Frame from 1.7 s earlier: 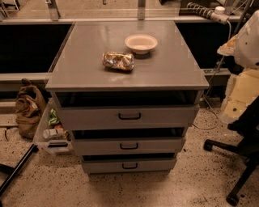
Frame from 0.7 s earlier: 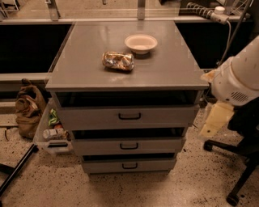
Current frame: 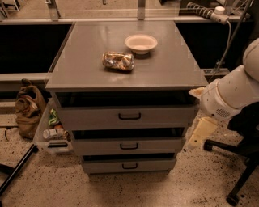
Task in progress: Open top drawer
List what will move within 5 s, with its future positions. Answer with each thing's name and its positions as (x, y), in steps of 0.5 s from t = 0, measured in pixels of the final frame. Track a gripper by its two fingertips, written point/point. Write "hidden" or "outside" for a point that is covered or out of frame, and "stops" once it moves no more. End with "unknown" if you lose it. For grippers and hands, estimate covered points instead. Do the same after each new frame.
white gripper with yellow fingers: (189, 92)/(189, 147) (180, 95)/(177, 148) (170, 93)/(165, 145) (162, 91)/(156, 143) (159, 93)/(154, 144) (156, 93)/(152, 144) (154, 96)/(150, 145) (150, 99)/(147, 146) (146, 99)/(143, 144) (142, 100)/(142, 145) (140, 102)/(143, 147)

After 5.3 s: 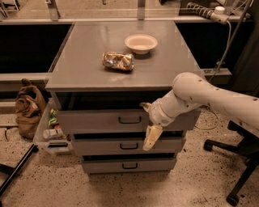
grey top drawer with black handle: (128, 88) (128, 92) (128, 97) (128, 101) (128, 105) (128, 105) (128, 106) (128, 108) (128, 110) (129, 111) (129, 115)
white gripper with yellow fingers: (140, 104)/(145, 149) (139, 110)/(146, 154) (139, 116)/(147, 161) (140, 122)/(147, 168) (141, 127)/(146, 175) (140, 128)/(146, 176) (140, 128)/(145, 178) (140, 130)/(145, 182) (139, 133)/(144, 185) (139, 135)/(144, 186) (140, 140)/(144, 192)

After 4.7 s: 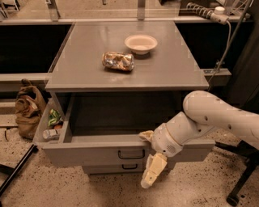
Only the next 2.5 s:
grey top drawer with black handle: (129, 111) (129, 117) (129, 123) (129, 129) (130, 136) (131, 143)
white gripper with yellow fingers: (139, 135)/(144, 187) (140, 142)/(144, 194) (140, 149)/(145, 202) (141, 158)/(145, 205) (141, 169)/(147, 205) (142, 181)/(148, 205)

